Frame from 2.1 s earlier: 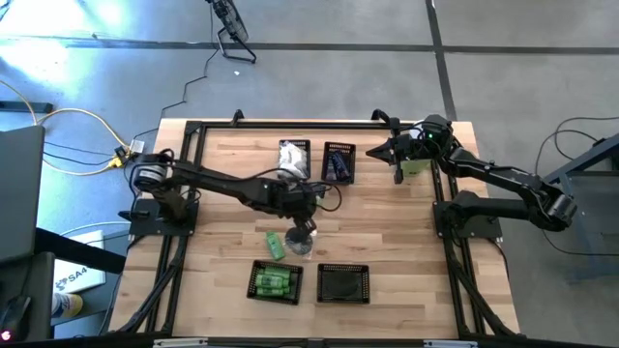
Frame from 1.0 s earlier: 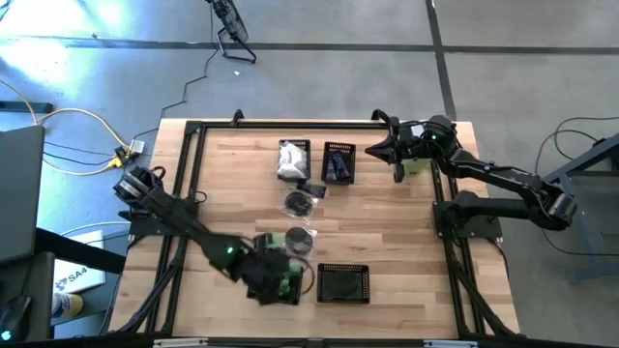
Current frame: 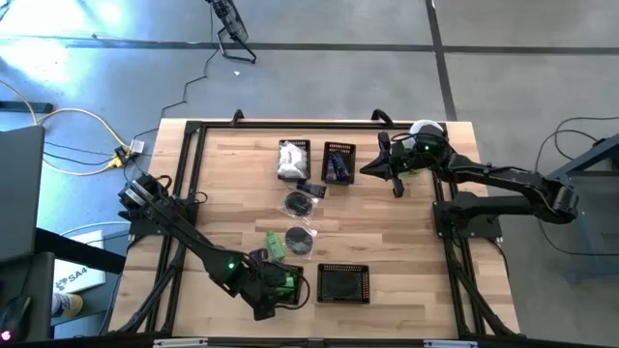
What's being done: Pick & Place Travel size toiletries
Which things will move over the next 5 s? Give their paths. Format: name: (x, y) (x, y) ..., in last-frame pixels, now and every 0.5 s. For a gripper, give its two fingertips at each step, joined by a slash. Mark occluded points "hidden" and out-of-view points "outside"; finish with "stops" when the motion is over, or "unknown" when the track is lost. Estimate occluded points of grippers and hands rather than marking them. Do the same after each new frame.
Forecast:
robot's left gripper: (276, 279)/(278, 292) (277, 278)/(279, 292) (278, 273)/(280, 290) (293, 261)/(294, 265) (310, 249)/(310, 250) (315, 227)/(315, 227) (321, 211)/(321, 212) (319, 202)/(319, 202) (291, 194)/(291, 195) (269, 196)/(269, 197) (263, 196)/(263, 197)
robot's right gripper: (360, 170)/(360, 170) (360, 171)/(360, 171) (360, 171)/(360, 171) (360, 171)/(360, 171) (360, 171)/(360, 171) (360, 171)/(360, 171) (360, 171)/(360, 171) (359, 169)/(359, 168) (358, 161)/(358, 161) (358, 161)/(358, 161) (358, 152)/(358, 152)

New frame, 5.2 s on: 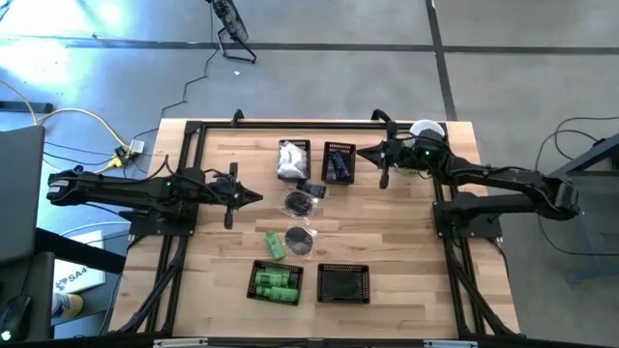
robot's left gripper: (263, 196)/(263, 197) (263, 196)/(263, 197) (263, 189)/(263, 189) (263, 189)/(263, 189) (264, 191)/(264, 191) (269, 198)/(269, 199) (280, 201)/(280, 202) (290, 202)/(290, 202) (290, 204)/(290, 205) (286, 201)/(286, 202) (292, 205)/(292, 205)
robot's right gripper: (356, 152)/(356, 152) (351, 157)/(351, 157) (327, 171)/(327, 171) (316, 187)/(316, 187) (320, 196)/(319, 196) (314, 192)/(314, 192) (314, 195)/(314, 195) (320, 204)/(320, 204) (323, 212)/(323, 212) stops

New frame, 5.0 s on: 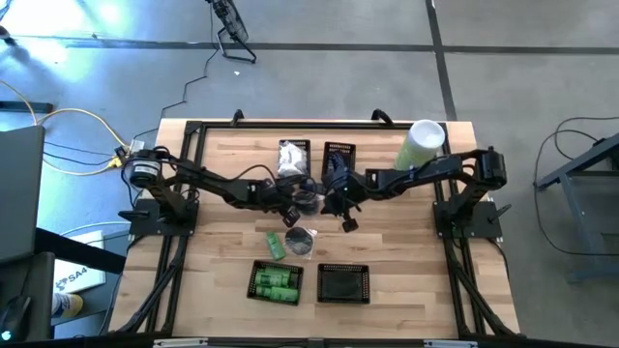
robot's left gripper: (292, 205)/(292, 205) (291, 207)/(291, 207) (290, 209)/(290, 209) (290, 209)/(290, 209) (292, 208)/(292, 208) (293, 208)/(294, 210) (293, 206)/(298, 212) (303, 196)/(306, 205) (301, 194)/(303, 205) (287, 193)/(288, 203) (274, 194)/(276, 204)
robot's right gripper: (321, 213)/(321, 213) (325, 219)/(322, 213) (319, 213)/(315, 206) (317, 209)/(315, 206) (316, 206)/(316, 206) (316, 207)/(316, 207) (316, 207)/(316, 207) (316, 206)/(316, 206) (315, 210)/(315, 210) (317, 206)/(317, 206) (319, 193)/(319, 193)

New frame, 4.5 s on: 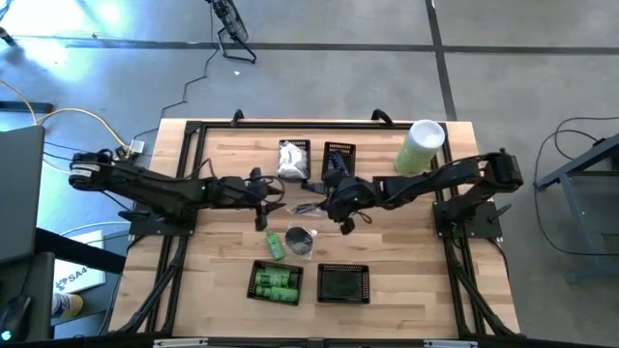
black disc in clear wrapper: (305, 209) (310, 196) (319, 210) (329, 241) (339, 272) (345, 280) (351, 287) stops
robot's left gripper: (286, 193)/(287, 203) (274, 194)/(275, 204) stops
robot's right gripper: (317, 206)/(317, 206) (319, 192)/(319, 192) (332, 201)/(332, 201) (350, 237)/(350, 237) (354, 265)/(354, 265) (354, 272)/(354, 272) (355, 277)/(352, 265) (343, 262)/(341, 251) (326, 213)/(326, 210) (321, 178)/(322, 177) (322, 163)/(323, 162)

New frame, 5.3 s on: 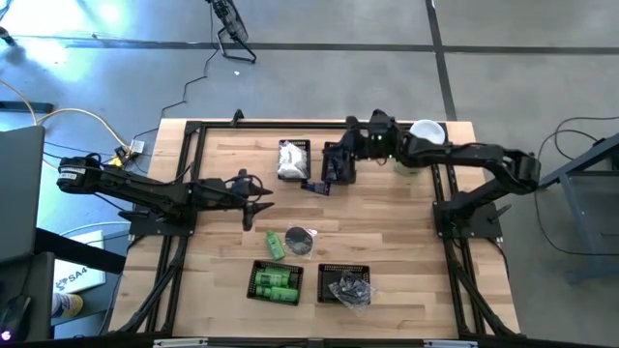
robot's left gripper: (273, 193)/(275, 203) (273, 184)/(276, 194) (273, 184)/(276, 194) (273, 184)/(276, 194) (273, 182)/(276, 192) (273, 179)/(277, 188) (285, 176)/(290, 185) (287, 181)/(293, 189) (292, 186)/(297, 191) (294, 189)/(295, 189) (291, 185)/(291, 185)
robot's right gripper: (323, 152)/(323, 152) (326, 144)/(326, 144) (328, 151)/(328, 151) (328, 153)/(328, 153) (327, 159)/(327, 159) (340, 152)/(340, 152) (352, 146)/(352, 146) stops

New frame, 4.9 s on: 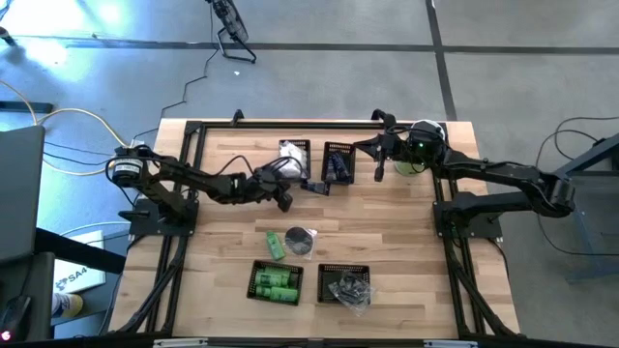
robot's left gripper: (291, 185)/(291, 185) (297, 186)/(297, 186) (297, 184)/(297, 184) (295, 177)/(295, 177) (294, 173)/(294, 173) (299, 174)/(299, 174) (303, 173)/(303, 173) (306, 172)/(306, 172) stops
robot's right gripper: (354, 144)/(354, 144) (354, 144)/(354, 144) (354, 144)/(354, 144) (354, 144)/(354, 144) (354, 144)/(354, 144) (354, 145)/(354, 144) (354, 145)/(354, 145) (351, 165)/(351, 165) (343, 177)/(343, 177) (340, 182)/(340, 182) (340, 190)/(340, 190)

